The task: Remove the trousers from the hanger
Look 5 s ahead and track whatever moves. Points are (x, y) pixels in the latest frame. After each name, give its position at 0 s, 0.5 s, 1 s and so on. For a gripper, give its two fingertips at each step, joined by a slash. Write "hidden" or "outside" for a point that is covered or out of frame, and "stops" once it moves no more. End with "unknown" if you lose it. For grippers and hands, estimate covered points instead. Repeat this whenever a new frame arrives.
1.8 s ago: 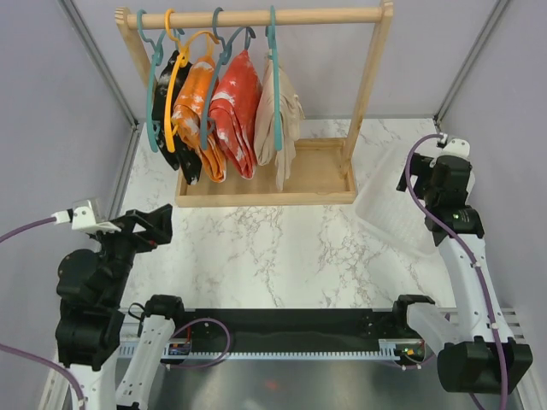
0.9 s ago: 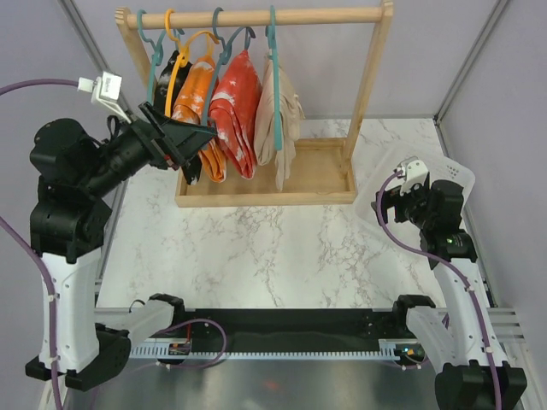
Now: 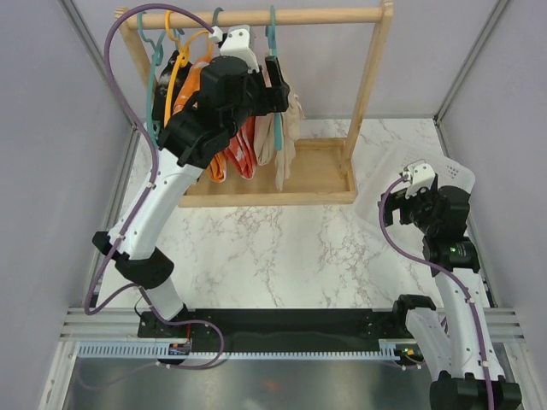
beige trousers: (279, 120) (279, 118) (280, 116) (282, 122) (287, 143) (291, 159) (295, 157) (299, 159) (299, 162) (299, 167) (302, 169)
teal hanger: (274, 77) (269, 75) (270, 73) (269, 76) (275, 97) (281, 115) (285, 116) (288, 120) (290, 123) (289, 128) (284, 137)
robot's left gripper: (257, 91)/(287, 88) (260, 87)/(275, 86) (270, 82)/(272, 82) (269, 83)/(270, 83) (267, 115)/(269, 115) (277, 125)/(279, 125) (283, 126)/(284, 126) (284, 131)/(285, 131) (287, 134)/(289, 134) (286, 139)/(287, 139) (280, 149)/(282, 149)
robot's right gripper: (379, 203)/(409, 190) (381, 202)/(411, 190) (382, 202)/(413, 190) (381, 203)/(410, 190) (351, 212)/(369, 189) (299, 191)/(317, 159) (273, 183)/(297, 154) (288, 170)/(314, 149) (292, 171)/(315, 150) (295, 170)/(307, 158) (303, 160)/(303, 160)

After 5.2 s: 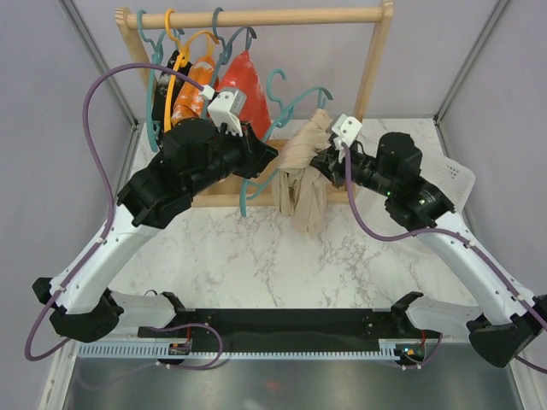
beige trousers: (303, 169) (335, 154) (369, 134) (437, 140) (409, 152) (410, 180) (413, 197) (404, 207) stops
teal hanger: (281, 140) (276, 146) (268, 150) (262, 149) (259, 147) (258, 146) (259, 146) (276, 136) (303, 94) (318, 72) (326, 68)
robot's left gripper: (274, 151)/(276, 151) (271, 156)/(273, 157) (261, 161)/(262, 161) (254, 161)/(256, 161) (251, 161)/(253, 161) (249, 161)/(250, 162) (249, 161)/(251, 161) (270, 146)/(271, 146) (298, 104)/(300, 105) (316, 86)/(318, 87) (324, 82)/(326, 82)
robot's right gripper: (308, 158)/(308, 158) (357, 127)/(357, 127) (430, 77)/(430, 77) (485, 45)/(485, 45) (452, 101)/(452, 101) (459, 119)/(459, 119) (459, 164)/(459, 164) (399, 184)/(428, 183) (399, 191)/(428, 187) stops

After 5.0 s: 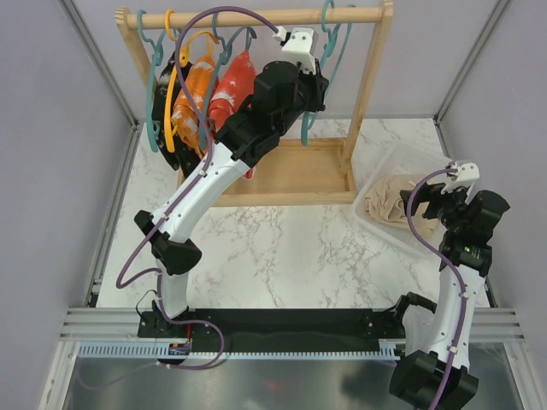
red and white trousers: (240, 114) (240, 114) (240, 114) (240, 114) (240, 114) (239, 115) (238, 116) (239, 114) (241, 111) (240, 143) (247, 162)
blue-grey hanger: (224, 75) (224, 75) (224, 75) (224, 75) (224, 75) (223, 75) (221, 75) (223, 71) (225, 67) (221, 102) (234, 126)
robot's left gripper: (324, 82)/(326, 82) (326, 82)/(330, 83) (303, 87)/(327, 90) (252, 84)/(280, 88) (193, 86)/(216, 84) (212, 85)/(225, 83) (221, 83)/(222, 83) (224, 77)/(225, 77) (228, 69)/(229, 69) (222, 104)/(223, 104) (240, 130)/(241, 130)
robot's right gripper: (402, 191)/(432, 186) (403, 191)/(433, 186) (404, 191)/(434, 186) (404, 191)/(434, 186) (403, 191)/(434, 186) (404, 191)/(435, 186) (404, 191)/(434, 186) (404, 191)/(434, 186) (404, 191)/(435, 186) (382, 210)/(405, 193) (336, 251)/(337, 217)

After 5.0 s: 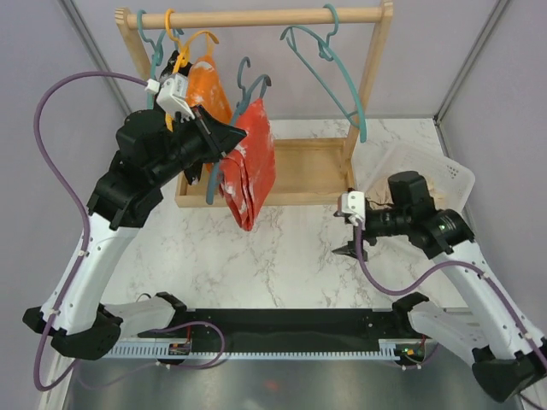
red and white trousers: (248, 163) (259, 159) (252, 155) (252, 152) (254, 154) (257, 166) (276, 174) (328, 166) (397, 179) (423, 206) (435, 226)
blue-grey hanger: (235, 128) (242, 131) (237, 132) (236, 131) (238, 136) (239, 147) (239, 161) (236, 168) (226, 170) (219, 170) (214, 169)
robot's left gripper: (242, 131)/(243, 131) (254, 136)/(255, 136) (243, 133)/(244, 133) (245, 134)/(246, 134) (249, 136)/(250, 136) (245, 148)/(246, 148) (248, 165)/(249, 165) (244, 173)/(245, 173) (236, 174)/(237, 174) (232, 176)/(233, 176) (223, 177)/(224, 177)
robot's right gripper: (333, 251)/(334, 216) (259, 232)/(268, 195) (237, 199)/(263, 171) (236, 187)/(266, 165) (250, 166)/(270, 152) (249, 167)/(249, 167) (290, 161)/(290, 161) (360, 127)/(360, 127) (449, 140)/(449, 140) (483, 184)/(483, 184) (468, 210)/(468, 210)

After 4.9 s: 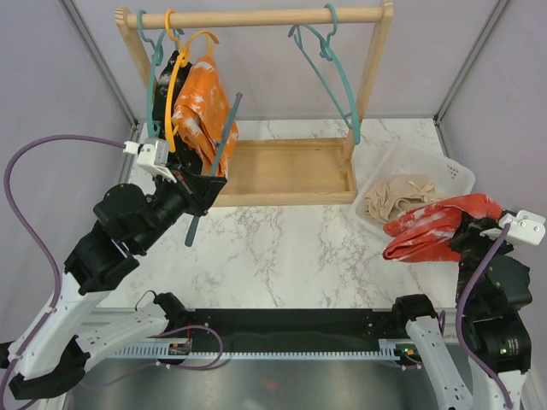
teal hanger: (328, 73) (330, 73) (326, 73) (327, 73) (330, 73) (326, 73) (329, 73) (326, 74) (327, 74) (322, 74) (317, 72)
red and white trousers: (438, 228) (413, 212) (404, 195) (402, 194) (403, 189) stops
blue-grey hanger: (214, 169) (213, 169) (208, 172) (220, 165) (242, 149) (262, 117) (280, 77) (292, 72) (299, 74) (295, 75) (289, 73)
robot's left gripper: (224, 177)/(225, 177) (222, 178)/(223, 178) (218, 182)/(219, 182) (231, 172)/(232, 172) (253, 154)/(254, 154) (274, 119)/(275, 118) (291, 80)/(292, 79) (299, 78)/(300, 77) (298, 85)/(313, 80) (259, 91)/(287, 86) (163, 79)/(197, 72)
robot's right gripper: (471, 209)/(471, 209) (436, 185)/(436, 185) (429, 166)/(429, 166) (421, 161)/(448, 172) (428, 149)/(458, 159) (389, 188)/(416, 187) (394, 192)/(423, 191) (398, 191)/(427, 191) stops

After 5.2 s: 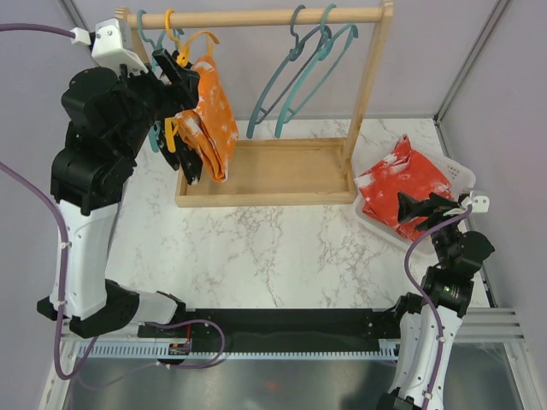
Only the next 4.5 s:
orange and white trousers: (206, 118) (208, 116) (209, 115) (215, 114) (220, 111) (221, 118) (220, 145) (219, 171) (215, 170) (211, 169)
yellow-orange hanger: (186, 77) (187, 76) (188, 76) (195, 73) (202, 70) (204, 81) (203, 112) (202, 142) (197, 146) (193, 149)
robot's left gripper: (163, 81)/(196, 74) (165, 87)/(191, 80) (188, 84)/(189, 84) (198, 79)/(199, 79) (205, 74)/(206, 74) (204, 82)/(205, 82) (201, 127)/(202, 127) (205, 146)/(206, 146) (197, 147)/(198, 147) (196, 153)/(196, 152)
robot's right gripper: (401, 192)/(430, 192) (401, 192)/(430, 192) (401, 192)/(431, 192) (401, 192)/(431, 193) (401, 192)/(431, 193) (395, 195)/(424, 193) (370, 209)/(392, 195) (303, 247)/(306, 213) (215, 227)/(229, 191) (196, 202)/(221, 174)

